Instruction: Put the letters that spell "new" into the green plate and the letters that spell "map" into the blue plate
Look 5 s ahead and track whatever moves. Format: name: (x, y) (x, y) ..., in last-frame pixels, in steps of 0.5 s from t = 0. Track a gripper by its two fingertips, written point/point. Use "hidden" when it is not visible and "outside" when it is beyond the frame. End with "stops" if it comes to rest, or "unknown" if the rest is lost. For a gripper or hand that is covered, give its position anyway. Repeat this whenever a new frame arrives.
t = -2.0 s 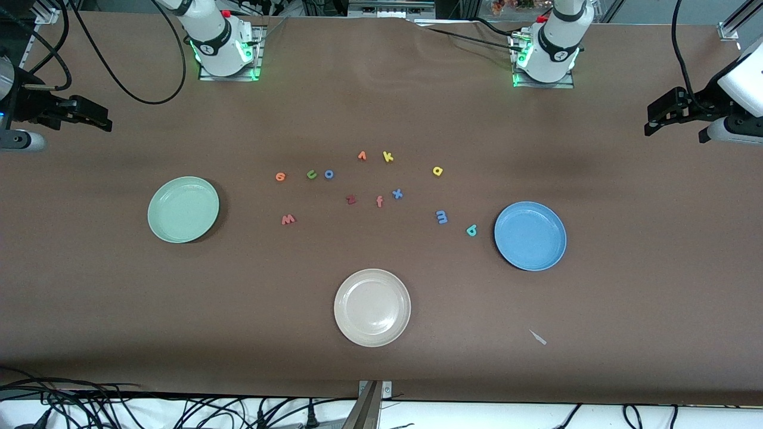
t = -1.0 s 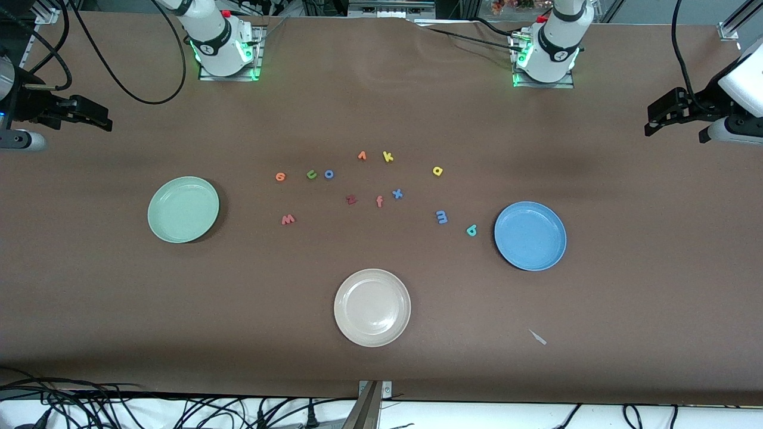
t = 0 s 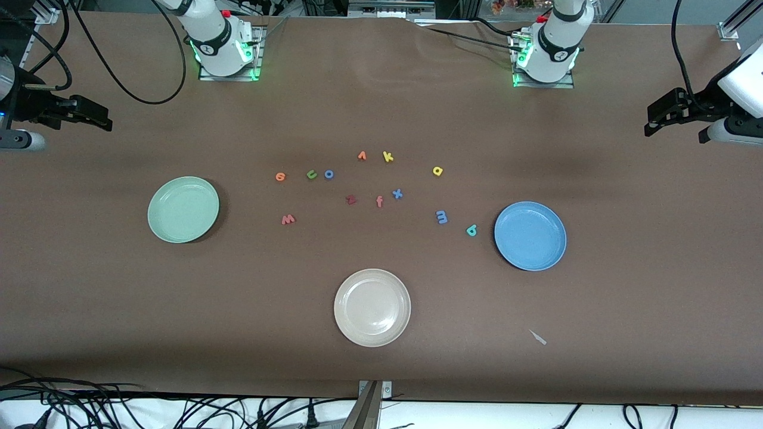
robot's left gripper: (647, 131)/(697, 137) (647, 132)/(696, 138) (645, 133)/(694, 139) (600, 149)/(644, 159) (530, 171)/(567, 186) (494, 178)/(528, 195) (446, 181)/(476, 197) (436, 169)/(465, 180) (433, 160)/(458, 169) (431, 161)/(452, 170) (430, 162)/(447, 169)
robot's right gripper: (63, 125)/(109, 127) (63, 126)/(109, 127) (65, 128)/(112, 129) (68, 129)/(115, 129) (88, 143)/(133, 134) (125, 167)/(166, 158) (179, 177)/(216, 175) (245, 170)/(276, 175) (265, 172)/(293, 181) stops

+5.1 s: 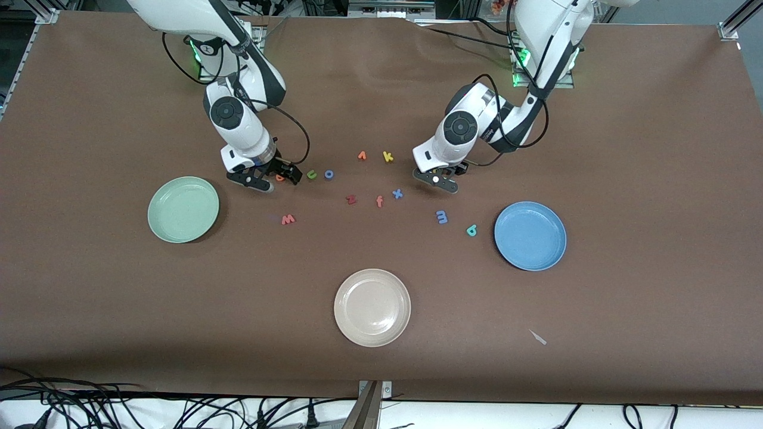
orange letter e: (280, 176) (280, 176) (280, 176) (280, 176) (279, 177) (278, 177) (271, 178) (240, 185) (195, 195) (188, 201) hidden
robot's left gripper: (430, 162)/(447, 169) (434, 165)/(443, 169) (437, 169)/(445, 172) (495, 199)/(503, 204) (543, 219)/(551, 225) (532, 222)/(547, 234) (490, 219)/(517, 238) (459, 207)/(482, 229) (468, 216)/(488, 238) (468, 221)/(482, 238) (472, 228)/(478, 235)
robot's right gripper: (269, 174)/(295, 183) (268, 175)/(288, 181) (269, 174)/(287, 180) (271, 175)/(287, 179) (273, 176)/(285, 179) (276, 176)/(284, 178) (274, 176)/(282, 179) (239, 182)/(248, 183) (188, 195)/(198, 195) (167, 204)/(190, 204) (194, 196)/(226, 200)

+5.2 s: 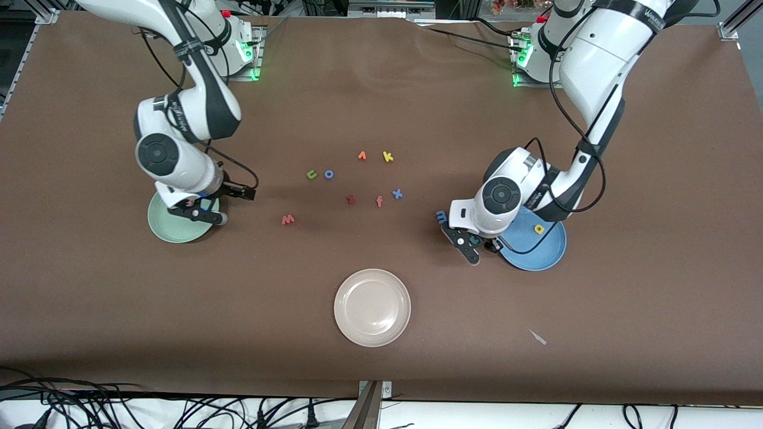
blue letter m: (441, 217) (441, 217) (441, 217) hidden hidden hidden hidden hidden hidden hidden (509, 225)
robot's left gripper: (475, 233)/(482, 240) (519, 238)/(525, 246) (508, 228)/(527, 251) (453, 212)/(482, 227) (430, 218)/(461, 216) (430, 217)/(449, 214) (435, 215)/(444, 214) (460, 217)/(470, 216) (509, 221)/(521, 223) (506, 219)/(538, 227) (545, 219)/(587, 224)
robot's right gripper: (217, 189)/(249, 197) (258, 175)/(282, 196) (292, 171)/(307, 196) (305, 163)/(318, 187) (304, 158)/(317, 181) (306, 156)/(319, 178) (305, 159)/(318, 180) (303, 160)/(317, 180) (303, 161)/(317, 181) stops

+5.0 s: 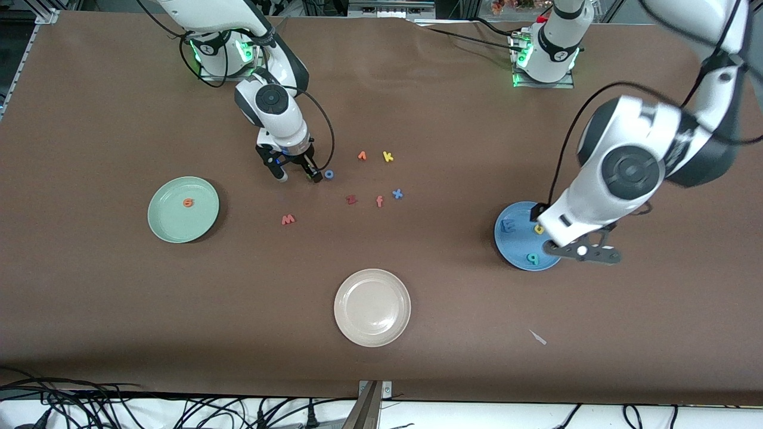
green letter n: (311, 174) (311, 174) hidden hidden hidden hidden (198, 206) (198, 207) (198, 207) hidden hidden
robot's left gripper: (543, 220)/(586, 225) (594, 187)/(647, 188) (615, 176)/(660, 174) (611, 148)/(657, 146) (610, 146)/(657, 145) (609, 146)/(655, 145) (603, 145)/(650, 146) stops
robot's right gripper: (306, 166)/(317, 181) (309, 171)/(316, 180) (313, 175)/(317, 181) (305, 178)/(311, 184) (261, 185)/(269, 189) (199, 196)/(208, 198) (175, 198)/(195, 202) (179, 191)/(209, 202) (206, 187)/(232, 206) (219, 188)/(242, 211) (227, 189)/(247, 214)

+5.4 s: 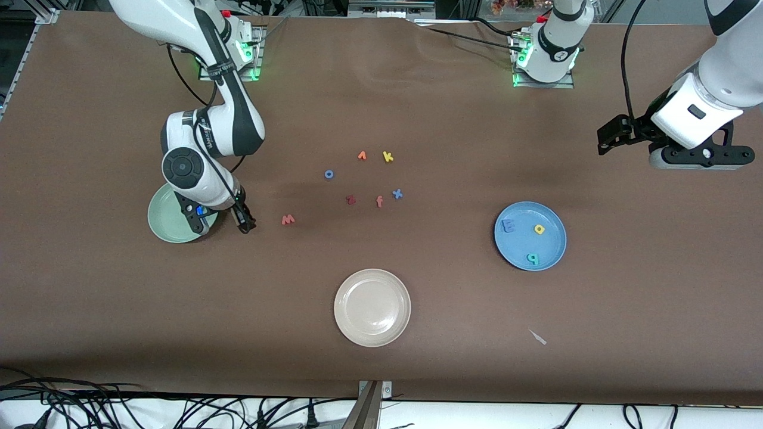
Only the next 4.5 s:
robot's right gripper: (238, 193)/(251, 221) (256, 194)/(268, 223) (270, 200)/(280, 228) (280, 204)/(290, 231) (280, 208)/(290, 234) (283, 207)/(292, 233) (283, 208)/(292, 232) (284, 209)/(292, 231) (288, 213)/(293, 227) (289, 215)/(292, 223)

